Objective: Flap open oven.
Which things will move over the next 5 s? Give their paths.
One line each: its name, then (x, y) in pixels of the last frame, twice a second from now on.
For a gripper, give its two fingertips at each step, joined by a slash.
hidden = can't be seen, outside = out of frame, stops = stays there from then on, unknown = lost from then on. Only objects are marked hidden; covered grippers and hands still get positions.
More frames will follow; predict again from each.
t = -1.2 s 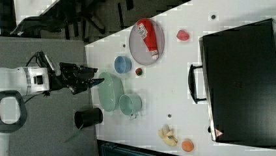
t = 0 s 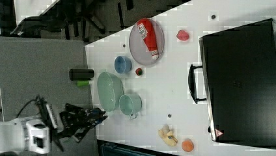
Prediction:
oven door with black handle: (203, 84) (203, 84) (203, 84) (203, 84) (202, 83) (201, 83) (199, 83) (195, 83) stops
black robot gripper: (106, 112)/(107, 116) (135, 100)/(138, 103) (163, 92)/(167, 94) (189, 90)/(192, 91) (192, 89)/(195, 89) (194, 88)/(197, 88) (195, 86)/(198, 86) (184, 84)/(187, 85) (185, 88)/(187, 88) (167, 82)/(170, 84) (140, 73)/(143, 76)

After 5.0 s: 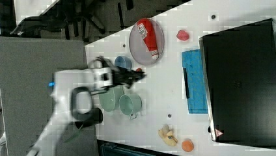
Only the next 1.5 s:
black robot gripper: (144, 72)/(146, 75) (102, 83)/(104, 87) (99, 87)/(101, 91) (98, 89)/(100, 93)

